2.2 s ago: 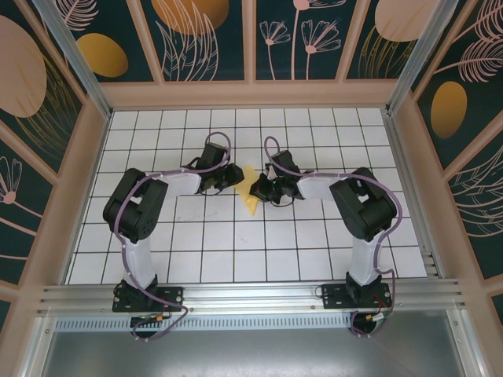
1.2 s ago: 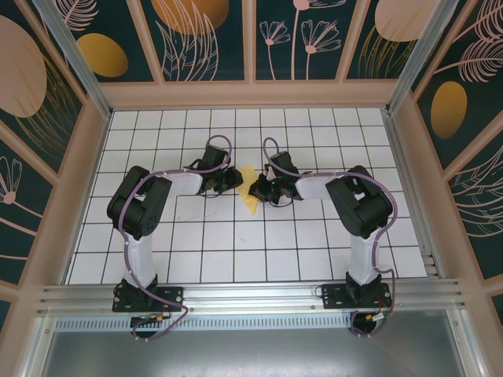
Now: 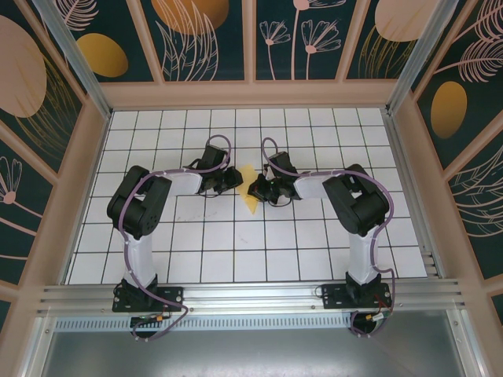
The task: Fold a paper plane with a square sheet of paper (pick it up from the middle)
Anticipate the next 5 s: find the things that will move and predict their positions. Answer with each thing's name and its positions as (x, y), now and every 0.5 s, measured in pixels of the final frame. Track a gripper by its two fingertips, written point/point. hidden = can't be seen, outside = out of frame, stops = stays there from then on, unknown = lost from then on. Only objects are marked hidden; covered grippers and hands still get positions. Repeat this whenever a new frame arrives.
robot's left gripper: (237, 183)/(241, 181) (237, 182)/(241, 181) (230, 175)/(234, 173) (232, 178)/(235, 176) (244, 183)/(245, 182) (245, 192)/(246, 191) (245, 194)/(245, 194) (245, 194)/(245, 194) (245, 194)/(245, 194) (245, 193)/(245, 193) (246, 185)/(247, 184)
robot's right gripper: (248, 194)/(249, 194) (249, 194)/(250, 195) (245, 191)/(250, 195) (248, 193)/(251, 195) (251, 195)/(251, 195) (251, 195)/(251, 195) (251, 195)/(251, 195) (253, 205)/(253, 205) (254, 210)/(255, 210) stops

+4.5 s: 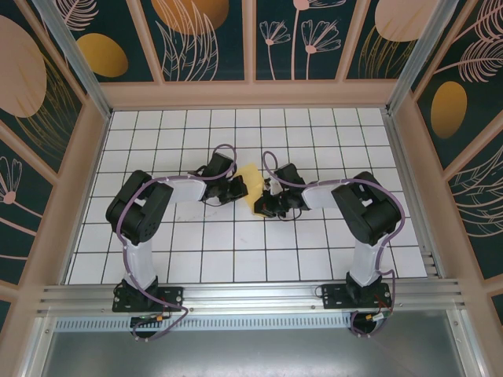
robot's right gripper: (254, 212)/(254, 212) (254, 212)/(254, 212) (254, 212)/(254, 212) (253, 212)/(253, 212) (253, 212)/(253, 212) (253, 212)/(253, 212) (254, 203)/(254, 203) (254, 198)/(254, 198) (258, 192)/(259, 192) (262, 183)/(262, 183) (261, 178)/(261, 178)

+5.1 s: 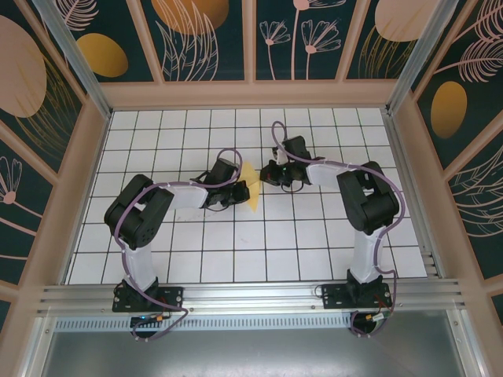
robot's left gripper: (247, 196)/(247, 196) (247, 196)/(247, 196) (247, 196)/(248, 195) (246, 195)/(247, 195) (245, 194)/(246, 194) (243, 195)/(244, 195) (244, 205)/(244, 205) (242, 209)/(242, 208) stops
robot's right gripper: (260, 178)/(260, 178) (257, 181)/(257, 181) (259, 179)/(259, 180) (264, 182)/(265, 182) (258, 191)/(258, 192) (254, 194)/(254, 194) (253, 195)/(254, 195) (251, 193)/(251, 193) (246, 202)/(246, 202) (249, 201)/(249, 201) (268, 182)/(268, 182)

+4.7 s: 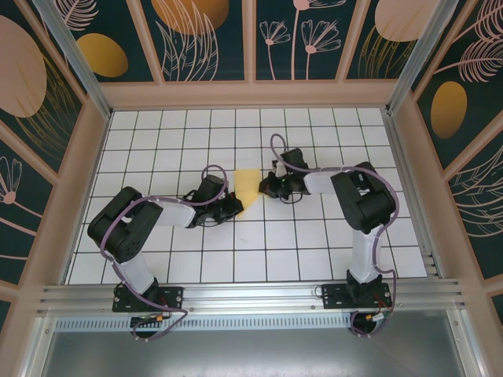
yellow folded paper: (247, 188) (247, 188) (247, 188) (247, 188) (248, 188) (250, 188) (255, 188) stops
robot's left gripper: (241, 209)/(242, 209) (241, 209)/(241, 209) (242, 207)/(242, 206) (249, 196)/(250, 196) (244, 208)/(245, 208) (242, 212)/(242, 212) (240, 207)/(240, 207) (251, 192)/(251, 192) (245, 194)/(245, 194) stops
robot's right gripper: (259, 191)/(260, 191) (258, 185)/(258, 185) (250, 197)/(251, 197) (251, 196)/(251, 196) (251, 196)/(252, 196) (251, 196)/(252, 196) (259, 197)/(259, 198) (267, 179)/(273, 184) (268, 185)/(275, 190) (263, 189)/(270, 194) (264, 190)/(271, 195)

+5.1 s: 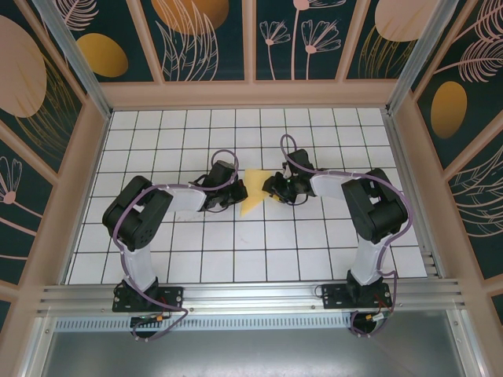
yellow folded paper: (258, 188) (257, 188) (263, 184) (267, 183) (263, 184) (262, 184) (262, 186) stops
robot's left gripper: (244, 194)/(245, 194) (244, 194)/(245, 194) (240, 189)/(246, 187) (240, 179)/(252, 181) (250, 187)/(261, 194) (251, 193)/(257, 196) (254, 192)/(255, 193) (252, 198)/(253, 198) (254, 197)/(255, 198) (253, 200)/(257, 201) (254, 200)/(258, 201)
robot's right gripper: (264, 190)/(271, 195) (260, 190)/(263, 192) (265, 190)/(265, 190) (269, 183)/(269, 183) (266, 183)/(266, 184) (264, 183)/(264, 183) (261, 177)/(269, 185) (269, 181)/(274, 185) (264, 186)/(269, 189) (261, 187)/(267, 192) (259, 187)/(267, 192)

